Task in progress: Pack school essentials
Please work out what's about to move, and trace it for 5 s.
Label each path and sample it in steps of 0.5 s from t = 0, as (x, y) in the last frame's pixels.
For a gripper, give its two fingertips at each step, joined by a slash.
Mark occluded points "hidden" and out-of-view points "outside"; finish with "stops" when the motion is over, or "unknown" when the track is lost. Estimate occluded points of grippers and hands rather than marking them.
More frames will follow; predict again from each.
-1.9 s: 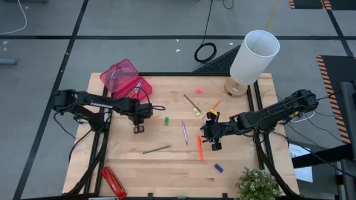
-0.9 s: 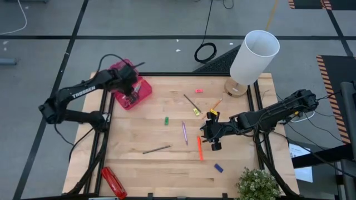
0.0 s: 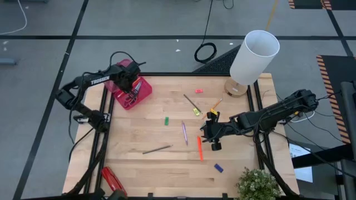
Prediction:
gray pencil: (192, 103) (192, 103) (192, 103) (192, 103) (192, 103) (192, 103) (192, 104) (192, 104) (191, 107) (188, 109) (183, 115)
robot's left gripper: (126, 90)/(127, 90) (123, 89)/(127, 91) (133, 91)/(136, 94) (150, 104)/(153, 109) (152, 105)/(154, 110) (154, 105)/(156, 110) (155, 105)/(157, 109) (155, 106)/(157, 110) (155, 106)/(157, 110) (163, 112)/(164, 118) (173, 110)/(175, 120)
robot's right gripper: (201, 136)/(201, 129) (201, 136)/(201, 129) (198, 121)/(200, 115) (196, 103)/(199, 98) (192, 103)/(195, 99) (193, 105)/(196, 101) (193, 105)/(195, 104) (194, 105)/(194, 104) (192, 107)/(192, 107) (188, 109)/(188, 108) (188, 114)/(188, 113)

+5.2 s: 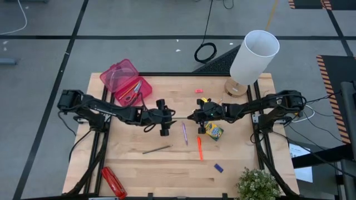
gray pencil: (181, 118) (180, 117) (180, 117) (180, 117) (178, 114) (176, 111) (156, 102) (137, 93) (131, 88) stops
robot's left gripper: (176, 112)/(177, 121) (176, 112)/(177, 120) (176, 113)/(177, 121) (176, 115)/(177, 118) (175, 116)/(175, 117) (169, 112)/(169, 113) (146, 98)/(146, 99) (128, 92)/(129, 93) (125, 91)/(125, 92) stops
robot's right gripper: (187, 118)/(187, 117) (187, 116)/(187, 116) (187, 116)/(187, 116) (187, 116)/(187, 116) (187, 117)/(187, 114) (194, 112)/(196, 104) (202, 115)/(203, 107) (203, 120)/(204, 112) stops

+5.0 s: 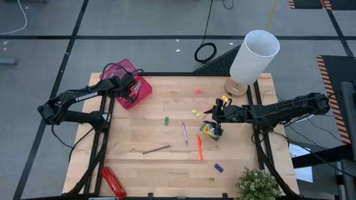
robot's left gripper: (126, 90)/(127, 91) (125, 88)/(128, 91) (142, 93)/(145, 95) (150, 101)/(151, 104) (150, 103)/(152, 106) (152, 103)/(154, 106) (153, 103)/(154, 106) (153, 103)/(155, 106) (154, 102)/(155, 105) (154, 102)/(156, 105) (160, 104)/(161, 108)
robot's right gripper: (203, 121)/(204, 113) (203, 120)/(204, 113) (204, 112)/(206, 105) (208, 115)/(208, 110) (205, 115)/(205, 110) (203, 115)/(202, 109) (205, 118)/(202, 113) (206, 118)/(203, 114) (205, 116)/(204, 116) (203, 113)/(202, 113) (196, 109)/(196, 108)

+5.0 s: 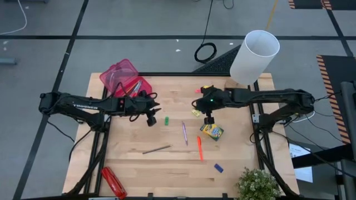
orange pencil: hidden hidden (197, 117) (196, 117) (195, 118) (194, 119) (191, 118) (177, 106) (155, 89) (138, 83) (129, 83)
robot's left gripper: (160, 105)/(162, 109) (165, 110)/(167, 118) (177, 116)/(178, 124) (183, 120)/(183, 129) (186, 122)/(187, 131) (186, 123)/(186, 129) (184, 123)/(184, 125) (168, 114)/(168, 115) (143, 97)/(144, 98) (132, 96)/(132, 96) (122, 96)/(122, 96)
robot's right gripper: (195, 109)/(195, 108) (189, 112)/(189, 111) (193, 119)/(193, 117) (198, 118)/(198, 116) (203, 114)/(202, 113) (203, 115)/(203, 114) (202, 117)/(201, 114) (195, 120)/(194, 111) (203, 118)/(202, 109) stops

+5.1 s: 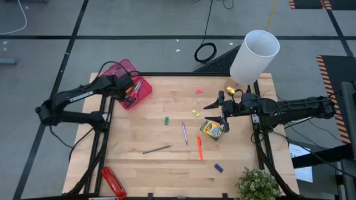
robot's left gripper: (121, 96)/(122, 96) (122, 93)/(123, 94) (124, 91)/(125, 92) (122, 88)/(124, 91) (141, 95)/(143, 97) (149, 108)/(150, 109) (147, 118)/(147, 119) (148, 119)/(148, 121) stops
robot's right gripper: (205, 117)/(204, 108) (205, 117)/(204, 108) (205, 117)/(204, 108) (205, 117)/(204, 108) (197, 119)/(197, 111) (184, 132)/(183, 125) (170, 145)/(168, 137) (168, 149)/(166, 142) (168, 151)/(166, 144) (168, 147)/(167, 145) (168, 146)/(168, 145)

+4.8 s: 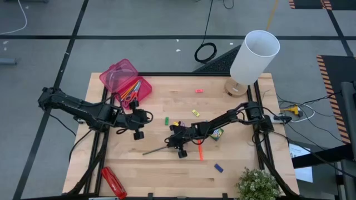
gray pencil: (157, 150) (159, 147) (160, 144) (165, 131) (168, 129) (171, 126) (171, 123) (163, 121) (150, 107) (138, 96) (132, 89)
robot's left gripper: (150, 119)/(150, 121) (150, 119)/(150, 121) (153, 122)/(154, 128) (157, 125)/(158, 134) (158, 124)/(159, 132) (159, 126)/(159, 128) (158, 125)/(158, 126) (151, 124)/(151, 124) (138, 113)/(138, 113) (130, 101)/(130, 102) (127, 94)/(127, 95)
robot's right gripper: (168, 146)/(168, 145) (169, 144)/(168, 144) (171, 140)/(171, 140) (178, 129)/(178, 128) (183, 125)/(183, 124) (183, 125)/(183, 124) (183, 124)/(183, 120) (184, 123)/(184, 114) (188, 125)/(188, 116) (189, 132)/(189, 122) (190, 136)/(189, 125)

